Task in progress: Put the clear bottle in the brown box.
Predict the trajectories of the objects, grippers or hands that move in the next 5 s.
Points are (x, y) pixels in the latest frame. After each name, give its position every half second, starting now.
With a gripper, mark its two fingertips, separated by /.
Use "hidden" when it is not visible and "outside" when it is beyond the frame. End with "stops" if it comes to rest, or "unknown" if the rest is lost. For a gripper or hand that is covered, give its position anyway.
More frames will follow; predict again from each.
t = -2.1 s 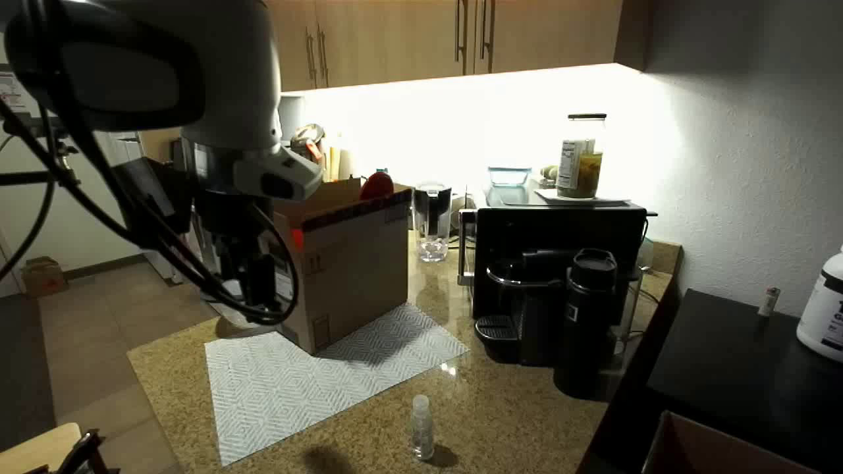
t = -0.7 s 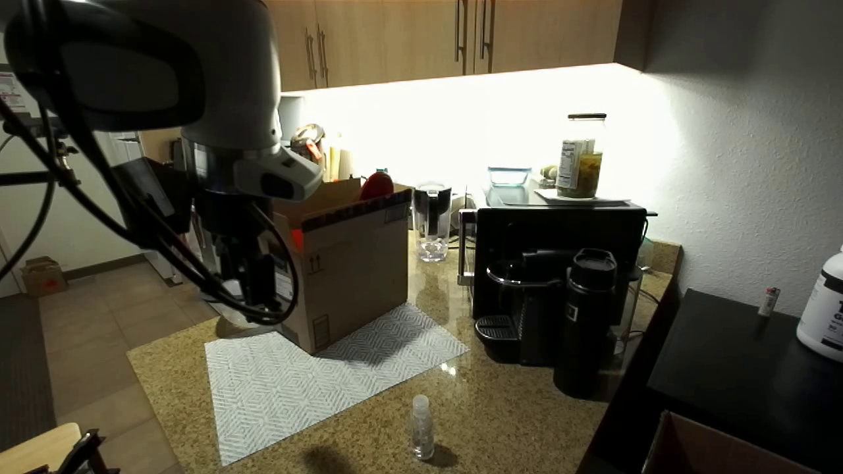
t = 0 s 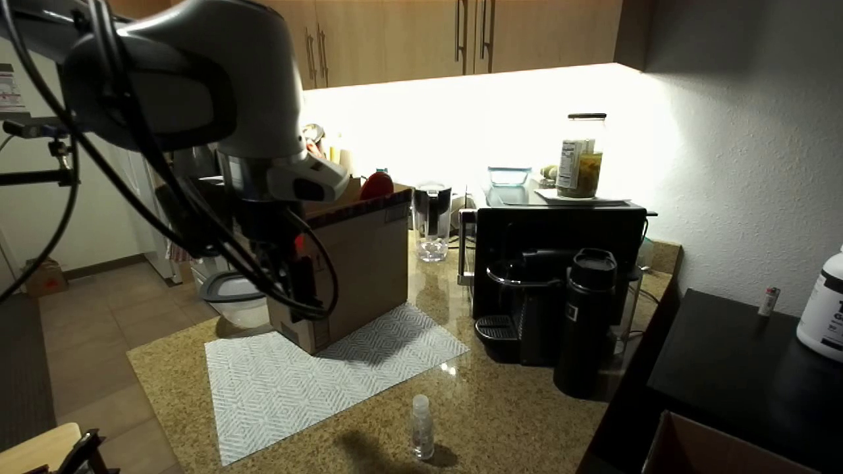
small clear bottle: (421, 428) (421, 428) (421, 428) (421, 428) (421, 428) (421, 428) (421, 428) (421, 428) (419, 420) (412, 408) (365, 342)
gripper: (297, 320)/(273, 287) (368, 334)/(340, 305) (424, 357)/(393, 328) (456, 387)/(422, 359) (446, 423)/(411, 393) (442, 422)/(408, 393) (438, 441)/(404, 409) (430, 445)/(402, 418) (428, 432)/(414, 420) (424, 423)/(411, 412) (372, 357)/(360, 347)

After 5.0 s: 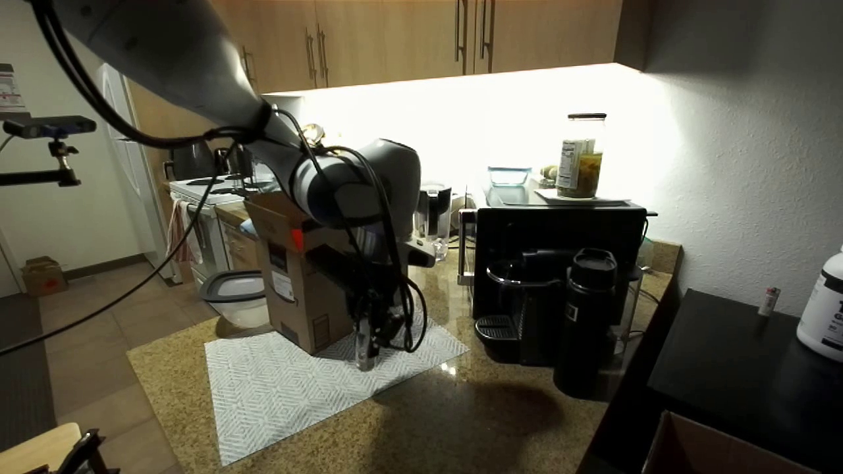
small clear bottle: (365, 342) (345, 284) (348, 224) (335, 198) (322, 171) (314, 154) hidden hidden hidden hidden hidden
gripper: (372, 357)/(360, 347) (350, 296)/(338, 288) (354, 234)/(341, 228) (343, 197)/(330, 192) (326, 164)/(313, 159) (327, 172)/(310, 165) (339, 190)/(307, 179) (340, 190)/(305, 174) (355, 165)/(319, 145) (377, 189)/(336, 174) (388, 234)/(345, 223)

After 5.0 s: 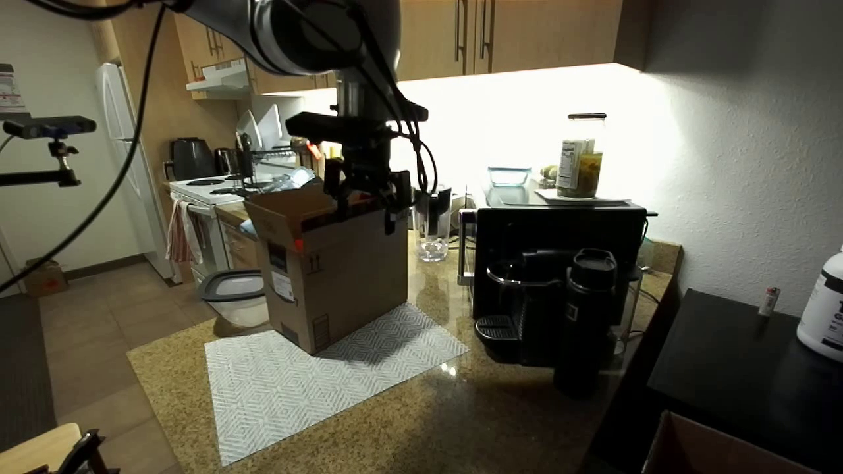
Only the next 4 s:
gripper: (388, 234)/(345, 223) (372, 256)/(329, 242) (347, 267)/(304, 251) (311, 280)/(268, 259) (238, 311)/(195, 285) (185, 335)/(136, 311) (190, 297)/(140, 283) (195, 288)/(149, 279) (211, 288)/(169, 280)

